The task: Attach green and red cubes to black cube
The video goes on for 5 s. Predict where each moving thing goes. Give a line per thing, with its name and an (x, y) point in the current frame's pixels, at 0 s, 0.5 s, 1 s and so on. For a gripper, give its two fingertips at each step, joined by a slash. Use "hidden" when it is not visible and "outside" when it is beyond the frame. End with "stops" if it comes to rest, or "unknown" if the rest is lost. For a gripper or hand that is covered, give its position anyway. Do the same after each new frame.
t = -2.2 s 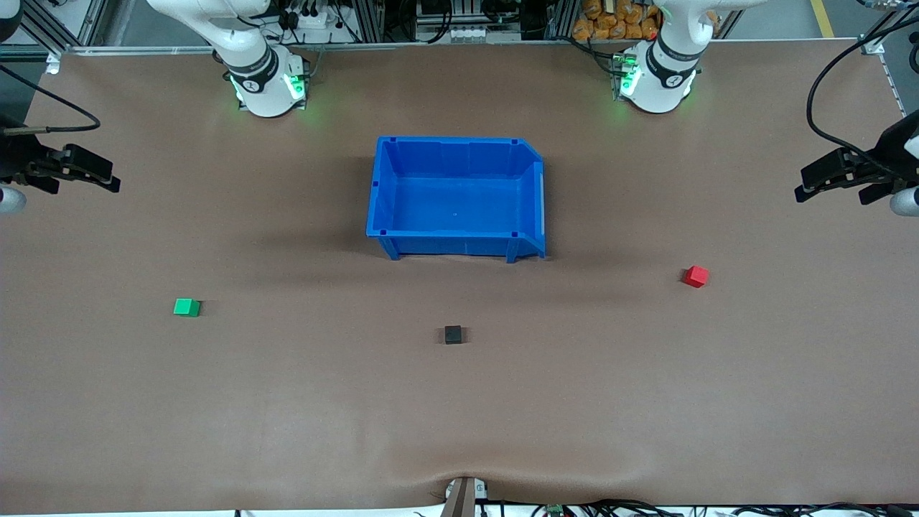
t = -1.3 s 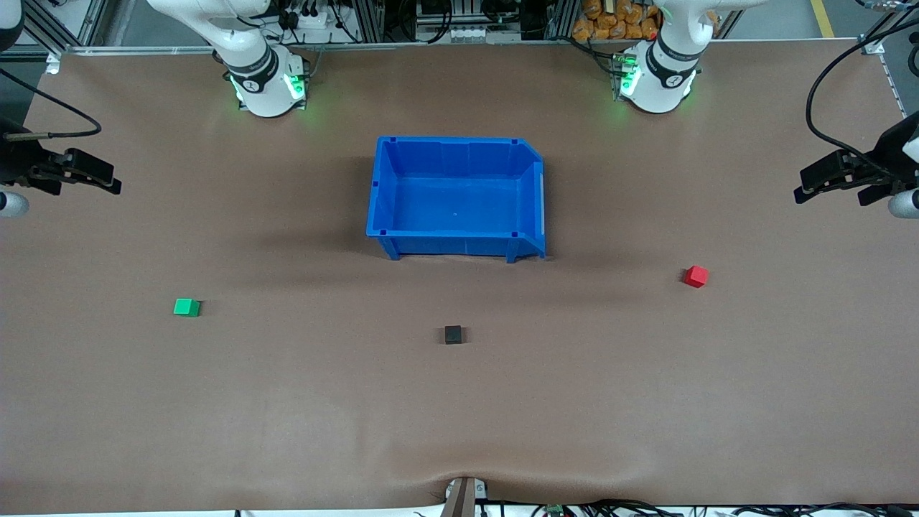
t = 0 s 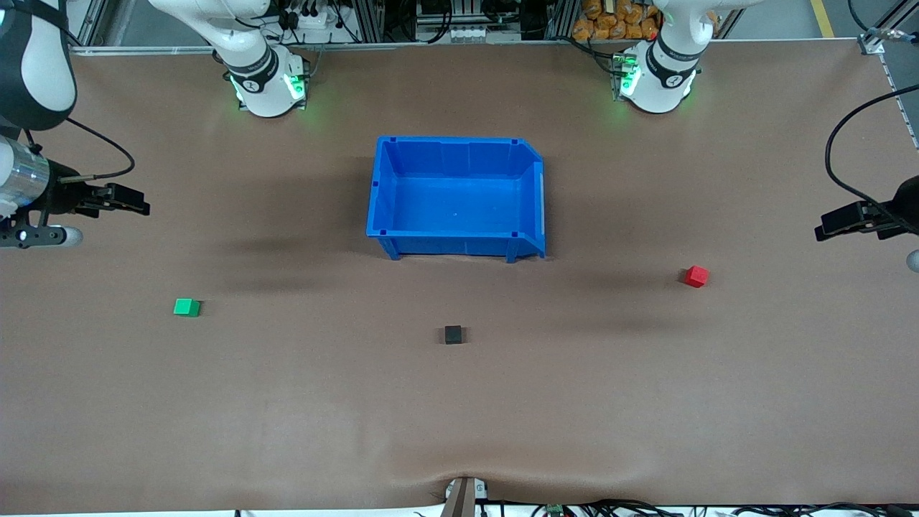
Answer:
robot's left gripper: (822, 238)/(880, 236) (809, 248)/(865, 246) (775, 284)/(825, 283) (722, 306)/(766, 308) (692, 303)/(732, 311) (676, 285)/(714, 294) (678, 277)/(713, 289) (682, 280)/(713, 292) (685, 280)/(706, 289) (688, 282)/(702, 287) (685, 296)/(700, 299)
robot's right gripper: (100, 213)/(147, 210) (105, 221)/(149, 218) (115, 237)/(158, 235) (135, 259)/(174, 258) (154, 276)/(191, 276) (162, 293)/(198, 294) (172, 302)/(207, 303) (181, 304)/(201, 305) stops

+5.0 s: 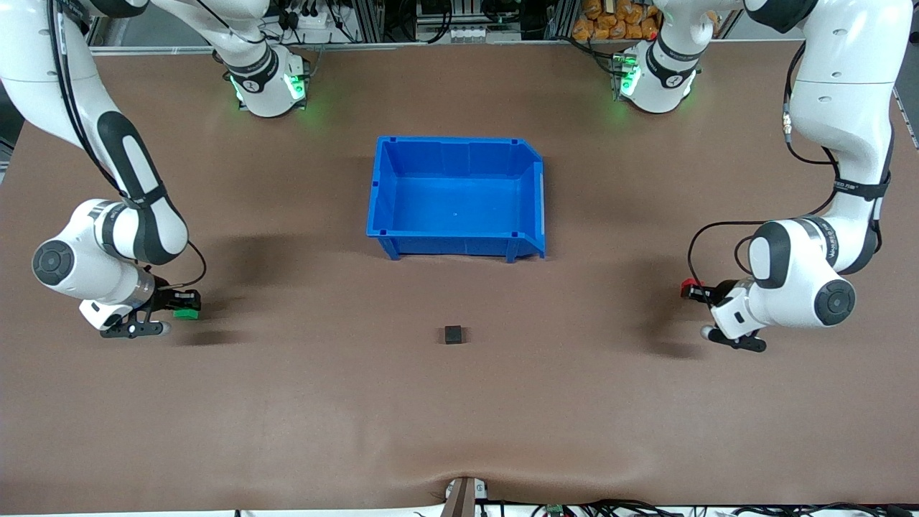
green cube: (185, 309) (174, 307) (163, 313) (166, 322) (180, 330) (213, 338) (282, 344) (324, 350) (358, 349) hidden hidden
red cube: (691, 287) (662, 311) (618, 332) (578, 343) (538, 341) (506, 340) (489, 338) (478, 336) stops
robot's left gripper: (685, 296)/(700, 300) (656, 318)/(671, 315) (620, 341)/(632, 332) (570, 360)/(579, 348) (536, 356)/(541, 341) (513, 351)/(515, 335) (495, 346)/(496, 330) (484, 342)/(484, 326) (481, 342)/(480, 326) (478, 342)/(478, 326) (480, 349)/(480, 318)
robot's right gripper: (181, 307)/(196, 306) (165, 306)/(181, 300) (159, 315)/(175, 305) (144, 325)/(159, 313) (156, 339)/(169, 323) (208, 348)/(214, 331) (279, 357)/(278, 340) (323, 361)/(325, 343) (359, 361)/(362, 343) (377, 354)/(381, 337) (397, 349)/(402, 333)

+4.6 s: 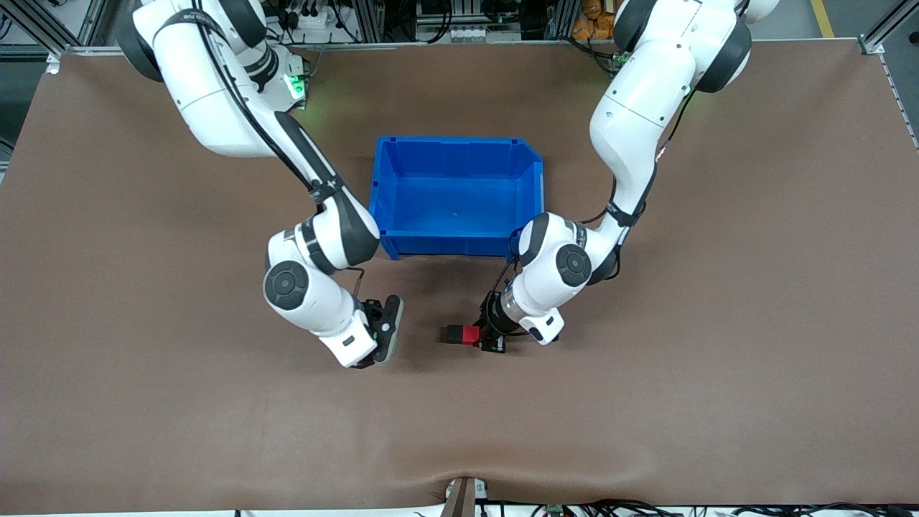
robot's left gripper: (478, 342)/(478, 326) (480, 351)/(481, 317) (491, 355)/(494, 319) (515, 357)/(525, 320) (537, 358)/(555, 324) (564, 354)/(591, 326) (650, 356)/(683, 328) (743, 350)/(786, 328) (818, 304)/(873, 287) (852, 218)/(917, 206) (834, 219)/(891, 207)
robot's right gripper: (380, 353)/(384, 336) (399, 348)/(404, 332) (412, 348)/(416, 333) (418, 352)/(422, 336) (425, 348)/(429, 333) (426, 343)/(430, 328) (428, 341)/(433, 326) (431, 339)/(436, 324) (431, 345)/(439, 318) (423, 353)/(436, 318) (375, 351)/(394, 313)

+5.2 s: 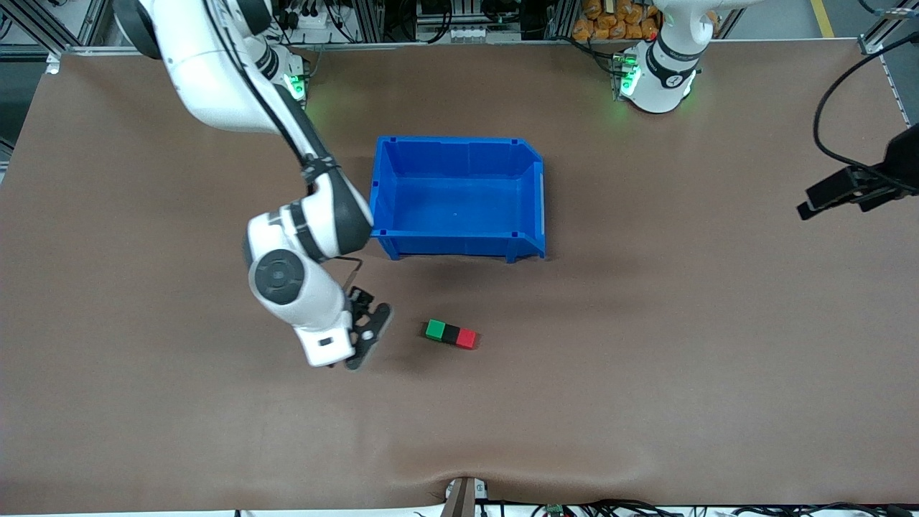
robot's left gripper: (806, 216)/(863, 207) (790, 197)/(847, 192) (802, 181)/(862, 178) (796, 181)/(856, 179) (796, 182)/(855, 179) (797, 181)/(857, 179) (798, 180)/(859, 179) (801, 181)/(862, 179) stops
robot's right gripper: (344, 353)/(367, 315) (254, 343)/(291, 312) (140, 321)/(187, 298) (106, 272)/(155, 265) (92, 213)/(141, 220) (63, 183)/(116, 189) (50, 181)/(106, 182) (49, 172)/(104, 172) stops

